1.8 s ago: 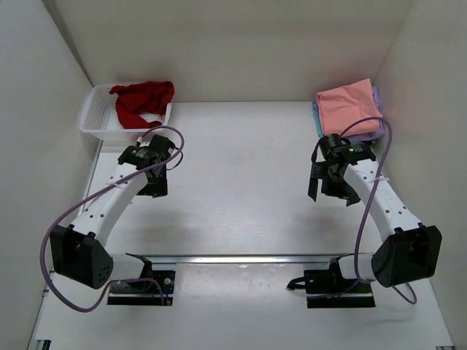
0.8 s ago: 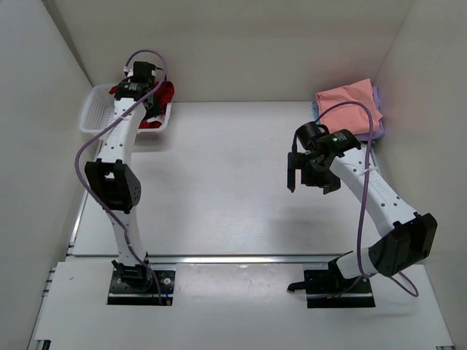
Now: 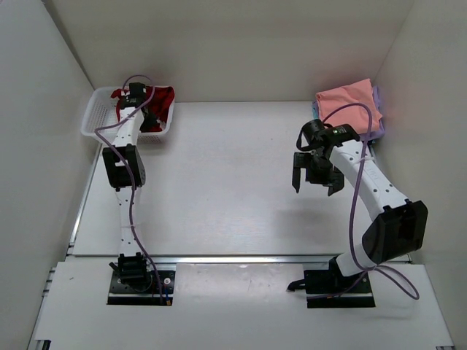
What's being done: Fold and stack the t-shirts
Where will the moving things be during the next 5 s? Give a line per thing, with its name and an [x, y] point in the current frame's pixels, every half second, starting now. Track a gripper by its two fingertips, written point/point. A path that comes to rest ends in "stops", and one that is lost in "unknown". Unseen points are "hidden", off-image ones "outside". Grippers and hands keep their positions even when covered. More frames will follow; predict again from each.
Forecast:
red t-shirt: [144, 107] [144, 108] [183, 129] [200, 151] [199, 170] [193, 172] [189, 173] [189, 173] [191, 173] [217, 138] [283, 111]
robot's left gripper: [153, 128]/[154, 128] [144, 95]/[144, 95] [166, 37]/[166, 37] [192, 143]/[192, 143] [193, 142]/[193, 142] [184, 142]/[184, 142] [167, 175]/[173, 170] [152, 204]/[167, 192] [157, 203]/[162, 199] [163, 127]/[163, 127] [202, 79]/[202, 79]
robot's right gripper: [299, 191]/[329, 193] [294, 190]/[325, 191] [295, 182]/[325, 185] [282, 186]/[310, 188] [244, 199]/[263, 194] [242, 217]/[258, 211] [239, 215]/[241, 214] [244, 216]/[245, 215] [246, 216]/[247, 215] [268, 158]/[270, 158] [345, 82]/[347, 82]

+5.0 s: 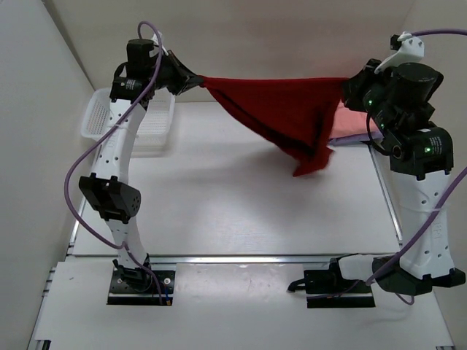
red t-shirt: [289, 112] [265, 127] [263, 117] [259, 98] [250, 114] [233, 152] [226, 179] [225, 182] [225, 182] [237, 182] [254, 183]
robot's left gripper: [202, 79]/[202, 79] [188, 54]/[188, 54] [197, 73]/[197, 73] [159, 18]/[159, 18] [147, 27]/[147, 27] [176, 51]/[176, 51] [187, 102]/[196, 92] [202, 126]/[216, 116] [205, 156]/[220, 149] [201, 166]/[216, 159] [195, 195]/[211, 188]
robot's right gripper: [345, 82]/[347, 82] [341, 84]/[343, 85] [341, 74]/[343, 75] [378, 50]/[380, 50] [378, 61]/[380, 62] [324, 82]/[326, 82] [300, 90]/[317, 94] [233, 203]/[250, 197] [231, 234]/[250, 224] [270, 216]/[272, 216] [313, 183]/[315, 183]

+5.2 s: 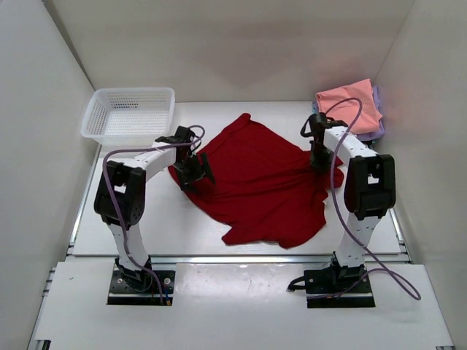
red t-shirt: [260, 184] [260, 184] [260, 184] [260, 184] [259, 184] [248, 181] [248, 172] stops
robot's left gripper: [198, 192]/[214, 183] [174, 169]/[189, 158] [180, 161]/[190, 155] [179, 166]/[181, 166] [179, 162]/[179, 162] [168, 173]/[168, 173] [165, 187]/[165, 187] [168, 190]/[168, 190] [168, 192]/[168, 192] [166, 197]/[166, 197] [166, 196]/[166, 196]
robot's right gripper: [318, 172]/[322, 173] [279, 206]/[289, 205] [298, 212]/[309, 214] [302, 217]/[314, 221] [309, 232]/[327, 237] [305, 187]/[307, 188] [310, 180]/[319, 181] [304, 194]/[316, 197] [299, 178]/[305, 179] [299, 172]/[300, 173] [316, 155]/[317, 155]

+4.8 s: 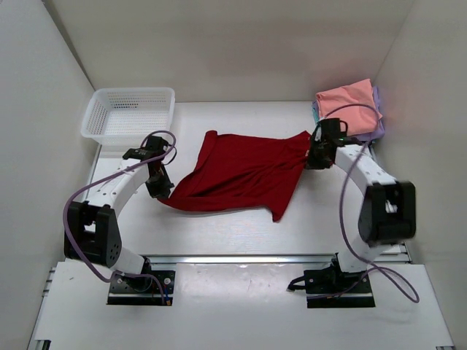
red t-shirt: [243, 172] [248, 169] [247, 166] [247, 166] [249, 164] [254, 163] [254, 162] [252, 162] [252, 162] [261, 135] [276, 116]
robot's left gripper: [166, 197]/[166, 197] [166, 193]/[166, 193] [167, 194]/[167, 194] [167, 197]/[167, 197] [167, 193]/[167, 193] [168, 148]/[168, 148] [168, 138]/[168, 138] [178, 157]/[178, 157] [181, 167]/[181, 167] [168, 104]/[168, 104] [140, 64]/[140, 64]
robot's right gripper: [307, 166]/[308, 167] [313, 166]/[315, 167] [299, 145]/[302, 146] [291, 156]/[299, 157] [294, 157]/[295, 158] [329, 134]/[333, 135] [318, 151]/[324, 154] [289, 188]/[302, 191] [294, 186]/[295, 186] [321, 111]/[323, 112] [401, 75]/[403, 76]

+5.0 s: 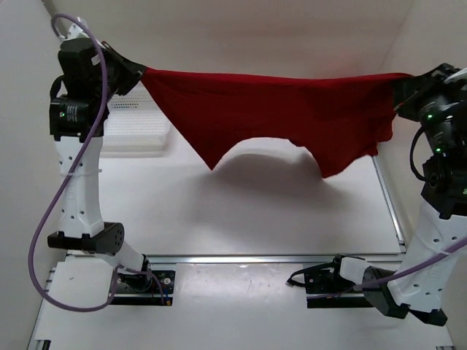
red t-shirt: [277, 114] [262, 148] [253, 153] [263, 120] [261, 160] [259, 179] [258, 177] [259, 171] [260, 167] stops
robot's left gripper: [142, 65]/[142, 65] [140, 61]/[140, 61] [177, 91]/[177, 91] [160, 86]/[160, 86] [172, 168]/[172, 168] [167, 211]/[167, 211] [170, 200]/[170, 200] [175, 183]/[175, 183] [176, 173]/[176, 173] [171, 181]/[175, 177] [179, 178]/[181, 176]
robot's right gripper: [397, 77]/[399, 78] [353, 78]/[354, 79] [318, 81]/[319, 81] [333, 88]/[335, 89] [322, 184]/[324, 184] [322, 232]/[324, 233] [323, 214]/[325, 215] [325, 197]/[326, 198] [324, 188]/[325, 189] [321, 171]/[330, 176] [304, 173]/[313, 176]

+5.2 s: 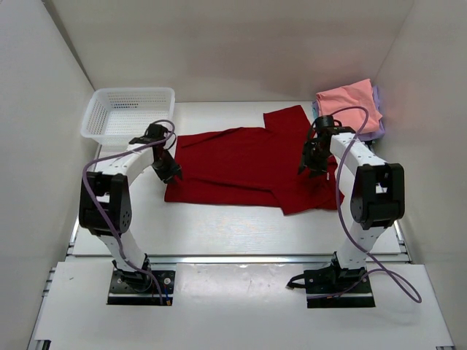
red t-shirt: [260, 166] [260, 166] [250, 191] [251, 203] stops
robot's left gripper: [177, 182]/[181, 179] [180, 193]/[184, 191] [172, 227]/[175, 225] [165, 202]/[170, 198] [165, 187]/[172, 182] [166, 186]/[172, 182] [168, 186]/[168, 186] [170, 166]/[170, 166] stops
robot's right gripper: [300, 174]/[309, 176] [293, 190]/[302, 192] [290, 210]/[299, 213] [293, 202]/[303, 205] [288, 188]/[297, 190] [288, 170]/[297, 172] [291, 153]/[299, 155] [288, 142]/[300, 146] [289, 143]/[301, 146] [289, 144]/[296, 145] [295, 145]/[296, 146]

